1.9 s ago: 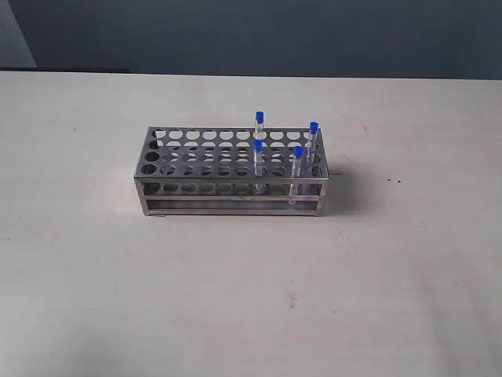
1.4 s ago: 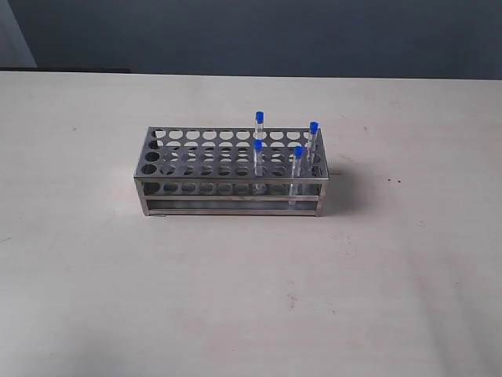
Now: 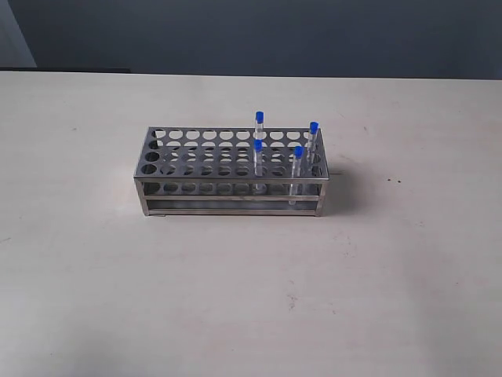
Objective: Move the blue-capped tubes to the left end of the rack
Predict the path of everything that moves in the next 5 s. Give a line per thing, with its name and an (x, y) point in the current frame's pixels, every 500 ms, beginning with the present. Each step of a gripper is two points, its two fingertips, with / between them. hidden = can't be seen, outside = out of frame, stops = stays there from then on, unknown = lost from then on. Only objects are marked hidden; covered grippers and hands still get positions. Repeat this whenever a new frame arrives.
blue-capped test tube: (295, 175) (295, 175) (295, 175) (295, 175) (295, 175) (295, 175) (296, 130) (197, 115) (157, 124) (157, 140) (158, 146)
robot's right gripper: outside (412, 39)/(419, 39) (305, 143)/(310, 141) (278, 146)/(307, 130) (277, 151)/(298, 140) (282, 163)/(296, 155) (281, 114)/(290, 109) (153, 65)/(162, 60) (142, 107)/(150, 102) (135, 130)/(153, 119) (151, 98)/(175, 87)

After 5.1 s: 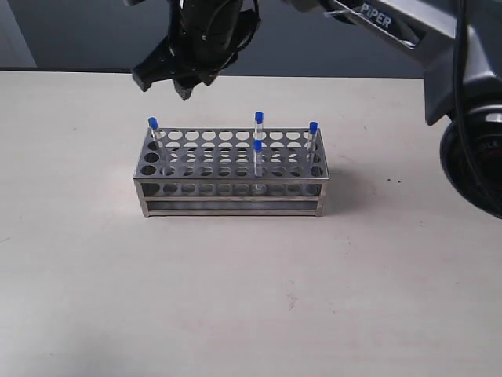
blue-capped test tube: (258, 167) (258, 167) (260, 167) (228, 123) (177, 98) (155, 133) (156, 152) (159, 156) stops
blue-capped test tube: (259, 140) (259, 140) (259, 140) (259, 140) (259, 140) (259, 140) (259, 140) (259, 140) (259, 140) (258, 136) (256, 119)
robot's right gripper: (175, 100)/(199, 87) (233, 148)/(254, 134) (254, 157)/(262, 151) (229, 96)/(239, 90) (143, 81)/(153, 75) (145, 117)/(153, 111) (140, 135)/(151, 129) (146, 134)/(169, 121) (227, 100)/(250, 88) (239, 123)/(261, 114) (247, 124)/(255, 121)

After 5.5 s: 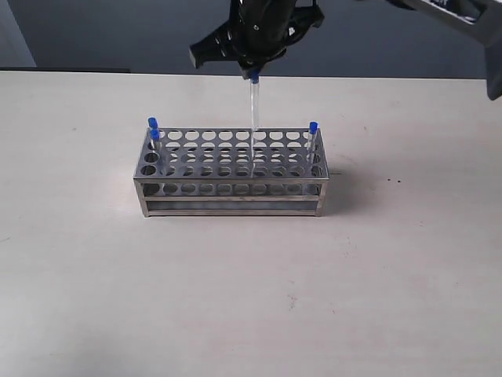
blue-capped test tube: (254, 101) (194, 80) (148, 131) (153, 146) (155, 152) (157, 160) (158, 169) (158, 169) (160, 166) (150, 149) (149, 146)
robot's right gripper: (241, 81)/(249, 78) (178, 54)/(187, 50) (127, 103)/(136, 98) (130, 120)/(138, 115) (130, 128)/(138, 123) (124, 133)/(142, 122) (132, 156)/(152, 146) (136, 169)/(155, 160) (147, 169)/(159, 163) (143, 140)/(154, 134) (136, 130)/(146, 124)

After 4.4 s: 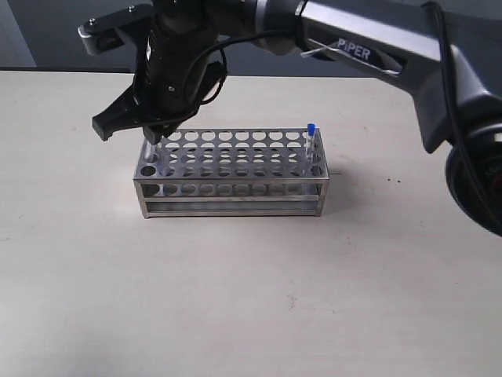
blue-capped test tube: (159, 156) (159, 156) (159, 156) (161, 155) (163, 155) (163, 155) (163, 155) (163, 155) (164, 151) (166, 141) (164, 145)
blue-capped test tube: (151, 149) (149, 146) (149, 150) (154, 153) (158, 148) (158, 151) (157, 155) (156, 160) (157, 155) (158, 143) (157, 149)
blue-capped test tube: (308, 152) (308, 151) (308, 151) (310, 150) (310, 150) (310, 150) (310, 150) (310, 150) (312, 150) stops
robot's right gripper: (144, 144)/(155, 139) (139, 135)/(150, 129) (138, 144)/(148, 138) (149, 145)/(159, 138) (148, 142)/(163, 132) (148, 124)/(160, 117) (127, 159)/(155, 146) (138, 167)/(150, 161) (144, 155)/(153, 150) (145, 144)/(154, 139) (144, 150)/(153, 145)

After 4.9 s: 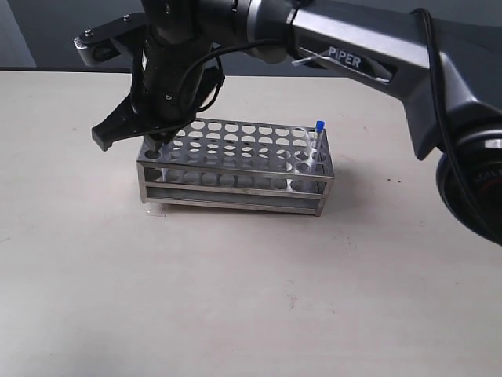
blue-capped test tube: (165, 144) (163, 151) (161, 156) (161, 156) (162, 151) (163, 148) (161, 145) stops
blue-capped test tube: (157, 147) (157, 156) (156, 160) (153, 157) (159, 147) (162, 145) (156, 138) (151, 138) (158, 159) stops
robot's right gripper: (144, 149)/(152, 145) (147, 166)/(155, 161) (151, 169)/(159, 164) (148, 158)/(155, 153) (154, 143)/(161, 138) (158, 143)/(165, 138) (149, 130)/(156, 125) (137, 131)/(143, 126) (150, 148)/(156, 144) (143, 138)/(166, 123) (198, 91)/(222, 74)

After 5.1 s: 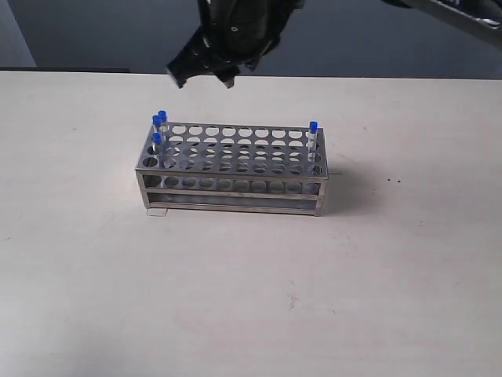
blue-capped test tube: (311, 149) (311, 149) (310, 143) (310, 137) (276, 133) (192, 131) (143, 135) (146, 148) (150, 161) (155, 171) (155, 171)
robot's right gripper: (218, 89)/(242, 72) (283, 124)/(307, 113) (294, 126)/(317, 114) (300, 131)/(308, 127) (295, 92)/(304, 89) (196, 62)/(207, 57) (128, 116)/(138, 110) (122, 109)/(132, 103) (136, 143)/(144, 137) (143, 172)/(163, 155) (138, 126)/(142, 123)

